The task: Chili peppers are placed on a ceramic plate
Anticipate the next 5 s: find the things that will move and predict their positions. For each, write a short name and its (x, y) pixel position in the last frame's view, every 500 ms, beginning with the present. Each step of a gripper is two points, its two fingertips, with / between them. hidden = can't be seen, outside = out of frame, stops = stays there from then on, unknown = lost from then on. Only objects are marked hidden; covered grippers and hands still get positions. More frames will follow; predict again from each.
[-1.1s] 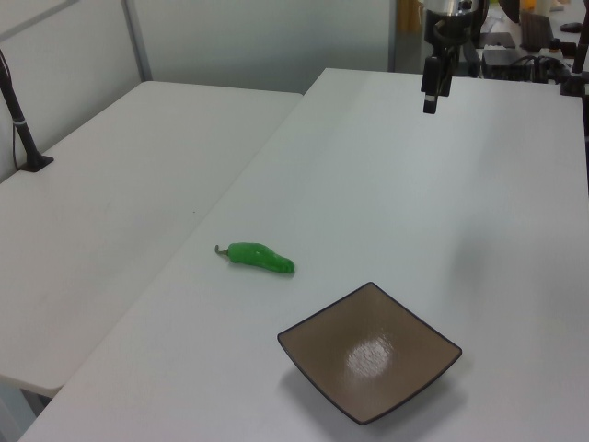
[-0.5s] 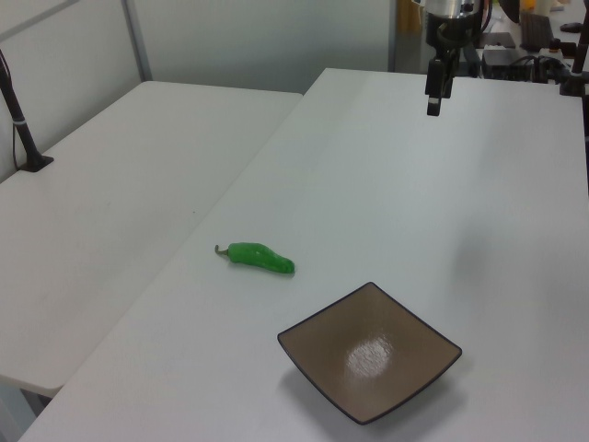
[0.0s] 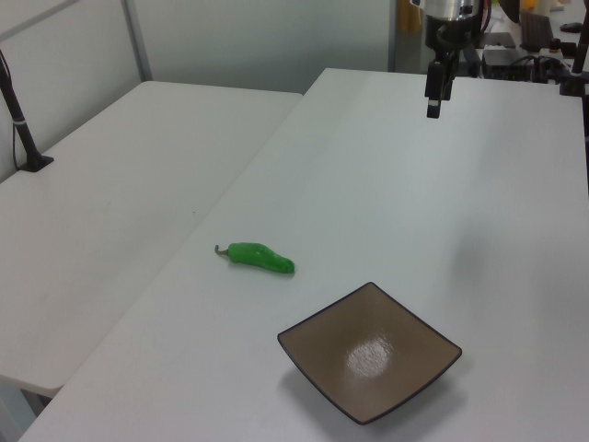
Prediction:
green chili pepper: (258, 257) (258, 257) (258, 257) (258, 257) (258, 257) (258, 257) (258, 257) (258, 257) (257, 258) (254, 258) (256, 242)
gripper: (445, 102)/(434, 118) (424, 121)/(415, 138) (382, 129)/(369, 145) (339, 154)/(320, 167) (296, 185)/(274, 195) (277, 220)/(253, 231) (273, 235)/(250, 248) (269, 240)/(246, 252) (270, 251)/(248, 265) (261, 261)/(253, 266) (255, 240)/(247, 244)

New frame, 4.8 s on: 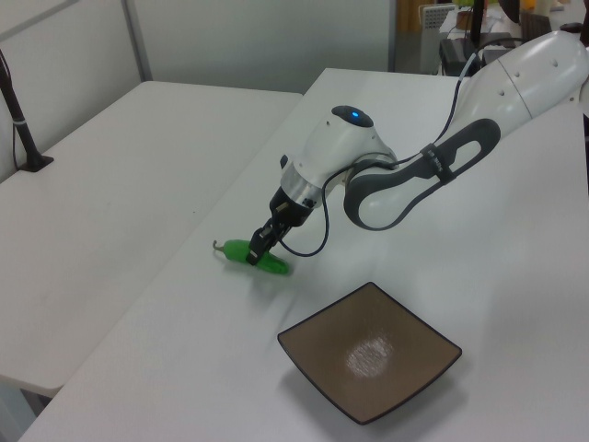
green chili pepper: (253, 256) (261, 225) (286, 222) (314, 241) (345, 289) (368, 339) (371, 351) stops
gripper: (259, 256)/(251, 261) (266, 225)/(258, 230) (291, 222)/(283, 227) (317, 241)/(311, 248) (345, 286)/(342, 296) (363, 306)/(359, 321) (369, 289)/(361, 319) (380, 233)/(376, 264) (420, 160)/(411, 190) (439, 106)/(423, 126) (449, 86)/(433, 101)

